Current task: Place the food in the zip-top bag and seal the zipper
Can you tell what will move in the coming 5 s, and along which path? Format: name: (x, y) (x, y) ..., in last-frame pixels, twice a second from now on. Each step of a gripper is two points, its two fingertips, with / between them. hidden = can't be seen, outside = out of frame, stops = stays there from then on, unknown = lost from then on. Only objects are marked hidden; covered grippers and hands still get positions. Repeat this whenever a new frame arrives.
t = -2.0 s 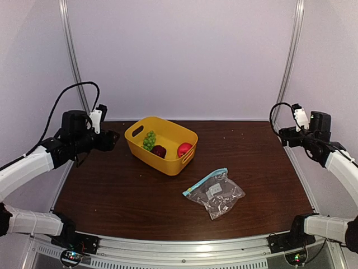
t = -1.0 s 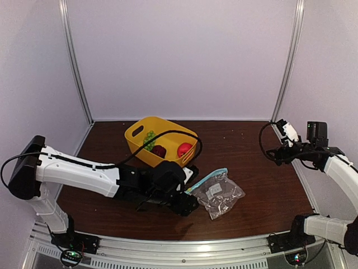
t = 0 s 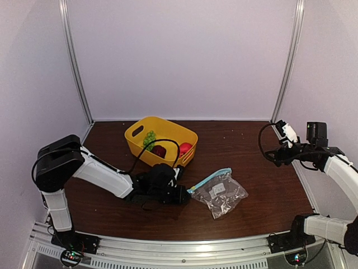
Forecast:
clear zip-top bag with blue zipper: (219, 192) (228, 188) (228, 188) (229, 188) (231, 188) (236, 157) (244, 177) (239, 184) (239, 187) (236, 187) (238, 175)
robot's left gripper: (189, 197)/(190, 197) (210, 175)/(210, 175) (195, 179)/(209, 184) (196, 185)/(205, 184) (204, 186)/(205, 186) (221, 152)/(221, 152) (220, 187)/(220, 188) (218, 185)/(218, 185) (218, 184)/(218, 184) (218, 177)/(218, 177) (198, 147)/(208, 165)
robot's right gripper: (266, 153)/(279, 142) (270, 138)/(282, 126) (268, 149)/(278, 138) (266, 155)/(275, 145) (266, 154)/(275, 144) (277, 124)/(287, 110) (274, 142)/(279, 128) (264, 177)/(262, 161) (255, 181)/(254, 168) (250, 174)/(249, 166) (254, 149)/(254, 149)

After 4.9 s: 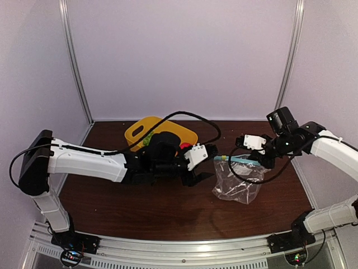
clear zip-top bag with blue zipper: (238, 178) (241, 150) (230, 157) (229, 157) (233, 146) (241, 144) (244, 142) (248, 145) (249, 152) (249, 156) (252, 153)
green grape bunch: (149, 142) (149, 142) (149, 142) (149, 142) (149, 142) (155, 109) (190, 124) (194, 167) (183, 190) (180, 195) (185, 192)
robot's left gripper: (206, 156)/(212, 173) (175, 109)/(189, 114) (149, 127)/(164, 129) (146, 138)/(157, 140) (152, 139)/(154, 139) (156, 102)/(157, 102) (187, 112)/(187, 112) (194, 156)/(194, 157) (185, 182)/(187, 184) (178, 188)/(187, 196) (187, 184)/(187, 184)
robot's right gripper: (250, 158)/(250, 158) (251, 140)/(251, 140) (238, 149)/(238, 149) (238, 149)/(238, 149) (245, 136)/(245, 136) (254, 133)/(254, 133) (256, 132)/(256, 132) (260, 136)/(260, 136) (259, 141)/(259, 141) (258, 147)/(258, 147) (261, 141)/(261, 141)

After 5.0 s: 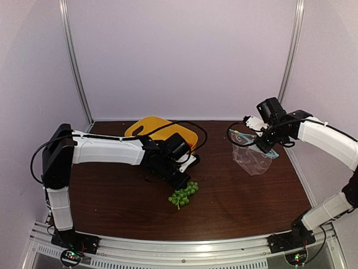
clear zip-top bag with blue zipper: (253, 152) (240, 154) (234, 155) (245, 146) (256, 139) (249, 141) (249, 147) (248, 142) (246, 136) (250, 143) (248, 148)
green grape bunch: (183, 194) (215, 165) (236, 149) (245, 143) (243, 148) (248, 149) (250, 158) (247, 159) (244, 160) (245, 161) (246, 161)
robot's left gripper: (185, 186)/(186, 187) (216, 143)/(216, 143) (234, 140)/(235, 140) (244, 134)/(244, 134) (240, 145)/(240, 145) (250, 143)/(250, 143) (251, 151)/(251, 150) (248, 155)/(248, 155) (241, 153)/(242, 153) (245, 154)/(246, 154) (247, 152)/(247, 152)
robot's right gripper: (261, 142)/(261, 142) (251, 148)/(251, 148) (245, 148)/(245, 148) (250, 141)/(250, 141) (253, 138)/(253, 138) (250, 142)/(250, 142) (249, 149)/(249, 149) (248, 151)/(248, 151) (241, 151)/(241, 151) stops

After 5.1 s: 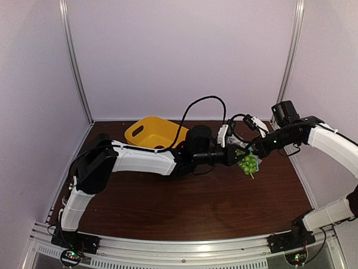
clear zip-top bag with blue zipper: (247, 149) (243, 150) (259, 148) (259, 144) (261, 142) (263, 144) (259, 149) (258, 152) (258, 152) (257, 151) (240, 146)
green grape bunch: (247, 161) (237, 165) (244, 144) (248, 158) (250, 152) (251, 152) (249, 157) (248, 159) (248, 161) (247, 160) (231, 156)
robot's left gripper: (247, 152)/(248, 152) (235, 155)/(235, 155) (244, 135)/(244, 135) (248, 147)/(248, 146) (251, 138)/(251, 137) (236, 140)/(247, 133) (231, 142)/(234, 141) (232, 161)/(239, 159) (236, 162)/(240, 161) (241, 161)/(242, 161) (232, 140)/(232, 140)
robot's right gripper: (244, 151)/(244, 151) (242, 154)/(242, 154) (242, 156)/(242, 156) (251, 144)/(251, 144) (249, 146)/(249, 146) (254, 136)/(254, 136) (252, 143)/(252, 143) (252, 142)/(252, 142) (252, 142)/(252, 142) (251, 142)/(251, 142) (259, 137)/(259, 137)

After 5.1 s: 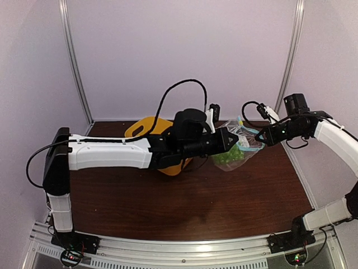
clear zip-top bag with blue zipper: (237, 145) (246, 142) (248, 149) (247, 153) (246, 155) (246, 154) (245, 151) (249, 147) (253, 145) (250, 150) (246, 152)
green grape bunch: (228, 155) (248, 154) (252, 161) (252, 164) (251, 166) (250, 166) (249, 163) (252, 159) (254, 155) (250, 161) (247, 164)
dark red apple: hidden hidden (159, 153) (159, 153) (159, 149) (171, 139) (221, 132) (238, 146) (246, 151) (241, 148) (241, 150)
robot's left gripper: (236, 138)/(236, 138) (231, 156)/(238, 156) (184, 132)/(201, 133) (153, 135)/(171, 142) (153, 149)/(165, 154) (159, 125)/(173, 129) (219, 132)/(230, 133) (240, 146)/(251, 144) (240, 151)/(250, 145) (240, 146)/(251, 136) (233, 139)/(248, 129)
robot's right gripper: (256, 138)/(256, 138) (257, 129)/(257, 129) (257, 138)/(257, 138) (256, 140)/(256, 140) (256, 142)/(256, 142) (256, 142)/(256, 142) (255, 138)/(255, 138) (253, 134)/(253, 134) (251, 133)/(251, 133) (248, 141)/(248, 141) (249, 139)/(249, 139)

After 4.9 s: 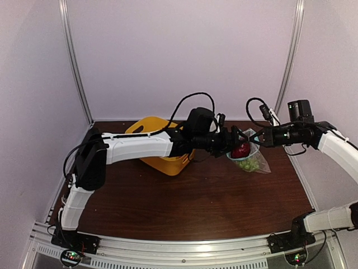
clear zip-top bag with blue zipper: (248, 153) (241, 150) (241, 149) (244, 141) (249, 140) (250, 146) (246, 158) (238, 163) (238, 163) (239, 164) (262, 150)
green grape bunch: (248, 164) (242, 165) (241, 163) (239, 153) (246, 150) (245, 157) (240, 170) (234, 171) (234, 172) (233, 174) (269, 155)
dark red apple: (240, 149) (243, 154) (243, 152) (247, 141) (253, 142) (253, 149) (250, 160) (246, 159) (245, 161) (244, 163) (259, 148)
robot's left gripper: (233, 149)/(248, 139) (221, 140)/(233, 135) (228, 159)/(237, 159) (233, 150)/(233, 150) (240, 140)/(240, 140) (238, 146)/(238, 146) (240, 161)/(240, 161) (241, 154)/(241, 154) (240, 157)/(240, 157) (239, 159)/(239, 159) (214, 140)/(227, 141)
robot's right gripper: (250, 140)/(250, 140) (250, 138)/(250, 138) (250, 136)/(250, 136) (259, 131)/(259, 131) (263, 128)/(263, 128) (262, 139)/(262, 139) (260, 144)/(263, 141) (245, 166)/(245, 166) (254, 146)/(260, 139) (259, 156)/(259, 156) (261, 135)/(261, 135)

